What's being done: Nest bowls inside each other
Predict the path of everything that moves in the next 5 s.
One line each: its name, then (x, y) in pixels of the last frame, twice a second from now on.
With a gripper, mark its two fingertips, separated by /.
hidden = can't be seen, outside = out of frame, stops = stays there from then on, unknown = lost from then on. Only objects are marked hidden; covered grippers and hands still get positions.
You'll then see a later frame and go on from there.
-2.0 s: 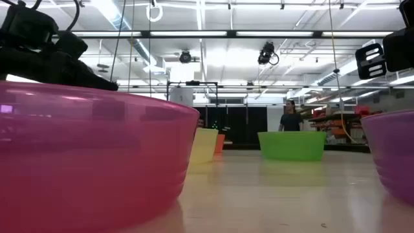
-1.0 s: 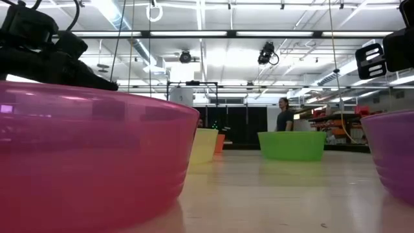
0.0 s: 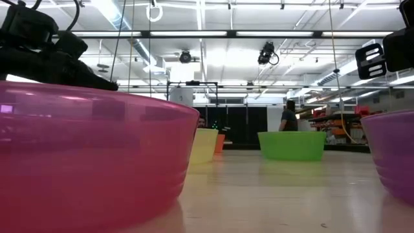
robot's left gripper: (118, 89)/(117, 88) (118, 87)/(118, 87) (121, 72)/(121, 72) (121, 59)/(120, 57) (124, 55)/(123, 53) (138, 73)/(137, 72) (141, 71)/(141, 70) stops
robot's right gripper: (408, 36)/(389, 44) (408, 37)/(389, 43) (405, 19)/(387, 28) (346, 25)/(339, 33) (318, 46)/(318, 51) (300, 72)/(303, 76) (298, 104)/(302, 106) (295, 114)/(300, 115) (290, 127)/(295, 128) (293, 141)/(298, 141) (295, 141)/(296, 141)

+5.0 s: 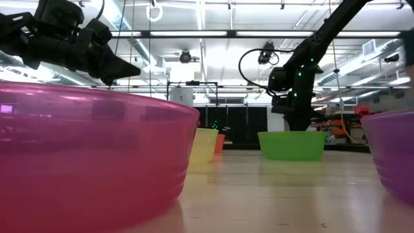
blue bowl: hidden (276, 142) (271, 120) (281, 108) (292, 109) (292, 117) (290, 126) (288, 136) (287, 140) stops
robot's left gripper: (141, 72)/(141, 71) (141, 71)/(141, 70) (139, 77)/(139, 77) (139, 78)/(139, 78) (139, 78)/(139, 78) (139, 78)/(139, 78) (139, 78)/(139, 78) (139, 78)/(139, 78) (139, 83)/(139, 82) (148, 94)/(149, 93) (168, 105)/(169, 104)
robot's right gripper: (295, 141)/(296, 141) (286, 134)/(286, 134) (277, 114)/(277, 114) (284, 92)/(284, 92) (298, 98)/(298, 98) (289, 107)/(289, 107) (292, 127)/(292, 127) (289, 131)/(289, 131) (286, 127)/(287, 129) (284, 117)/(286, 120) (271, 98)/(273, 101)

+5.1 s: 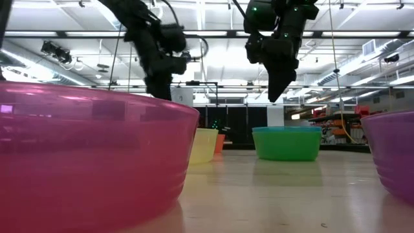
orange bowl: (203, 144) (203, 144) (203, 144) (201, 144) (196, 139) (189, 131) (186, 117) (188, 95) (185, 100) (186, 126) (198, 129)
yellow bowl: (183, 146) (183, 146) (183, 146) (183, 146) (183, 146) (183, 146) (183, 146) (183, 146) (183, 146) (186, 146) (198, 146)
robot's left gripper: (172, 110)/(173, 110) (192, 125)/(192, 125) (197, 127)/(198, 126) (196, 137)/(197, 136) (192, 144)/(194, 144) (187, 139)/(187, 139) (186, 114)/(186, 114) (175, 94)/(175, 94) (177, 90)/(177, 90) (181, 128)/(181, 128) (205, 128)/(205, 129)
robot's right gripper: (271, 99)/(273, 101) (287, 102)/(287, 103) (312, 88)/(312, 91) (317, 90)/(317, 93) (314, 89)/(314, 92) (313, 89)/(313, 92) (313, 89)/(313, 92) (321, 86)/(319, 89) (322, 86)/(320, 89) stops

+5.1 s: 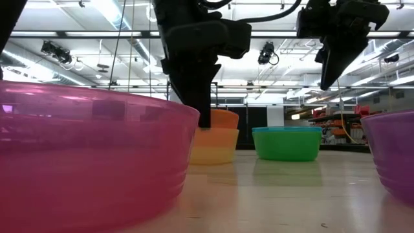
blue bowl: (287, 141) (287, 141) (287, 141) (287, 141) (287, 141) (288, 141) (290, 140) (279, 118) (250, 89) (225, 91) (213, 99)
green bowl: (287, 146) (287, 146) (287, 146) (287, 146) (287, 146) (288, 146) (289, 144) (278, 123) (250, 94) (225, 96) (213, 104)
orange bowl: (201, 128) (205, 135) (205, 140) stops
robot's left gripper: (204, 128)/(206, 129) (225, 106)/(228, 104) (209, 105)/(211, 106) (202, 72)/(205, 72) (192, 59)/(194, 58) (183, 55)/(185, 54) (180, 54)/(181, 53) (172, 50)/(174, 50) (166, 54)/(167, 54) (162, 53)/(163, 53) (153, 42)/(154, 42)
robot's right gripper: (327, 86)/(324, 89) (322, 90)/(320, 92) (310, 90)/(309, 94) (301, 109)/(301, 113) (295, 128)/(296, 131) (298, 142)/(299, 144) (293, 140)/(293, 140) (278, 126)/(278, 126) (249, 81)/(249, 82) (224, 106)/(224, 106) (202, 95)/(202, 95)

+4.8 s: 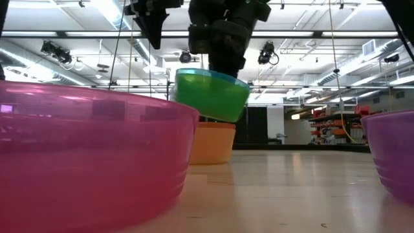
blue bowl: (212, 92) (216, 110) (221, 125) (227, 128) (234, 130) (236, 131) (236, 131) (236, 131) hidden hidden hidden
green bowl: (211, 97) (216, 115) (221, 130) (227, 132) (234, 135) (236, 136) (236, 136) (236, 136) hidden hidden hidden
orange bowl: (199, 140) (210, 140) (220, 140) (227, 140) (233, 141) (236, 141) (236, 141) (236, 141) hidden hidden hidden
yellow bowl: (199, 146) (210, 146) (220, 146) (227, 146) (233, 146) (236, 146) (236, 146) (236, 146) hidden hidden hidden
pink bowl: (81, 157) (81, 157) (81, 157) (81, 157) (81, 157) (81, 157) (81, 157) (85, 154) (105, 139) (125, 124) (137, 123)
robot's left gripper: (157, 48)/(158, 48) (148, 31)/(148, 31) (146, 25)/(147, 25) (145, 22)/(145, 22) (143, 29)/(143, 29) (137, 78)/(138, 78) (138, 62)/(138, 60) (90, 103)/(90, 101) (85, 96)/(84, 93) (84, 135)/(83, 134) (100, 101)/(98, 96)
robot's right gripper: (211, 98)/(211, 99) (203, 110)/(203, 111) (225, 127)/(225, 127) (237, 126)/(237, 127) (245, 113)/(245, 115) (262, 59)/(261, 63) (311, 58)/(309, 62) (337, 84)/(334, 87) (334, 85)/(331, 88) (332, 83)/(329, 86) (328, 78)/(325, 82)

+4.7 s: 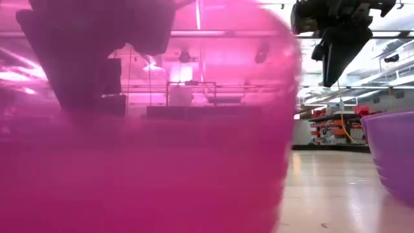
pink bowl: (133, 118) (140, 126) (147, 131) (152, 124) (153, 128) stops
purple bowl: (404, 157) (404, 157) (404, 157) (404, 157) (404, 157) (404, 157) (398, 155) (393, 154) (387, 152) (286, 67) (239, 76)
robot's left gripper: (85, 130)/(84, 128) (119, 76)/(118, 73) (120, 115)/(120, 113) (126, 123)/(125, 123) (129, 124)/(129, 125) (140, 116)/(140, 117) (147, 91)/(148, 91) (147, 82)/(147, 82) (145, 80)/(145, 80) (140, 76)/(140, 76) (138, 77)/(138, 77)
robot's right gripper: (331, 83)/(328, 86) (344, 59)/(338, 66) (398, 73)/(387, 81) outside outside outside outside (408, 140)/(406, 140) (366, 138)/(365, 138) (268, 76)/(268, 76) (240, 80)/(240, 80)

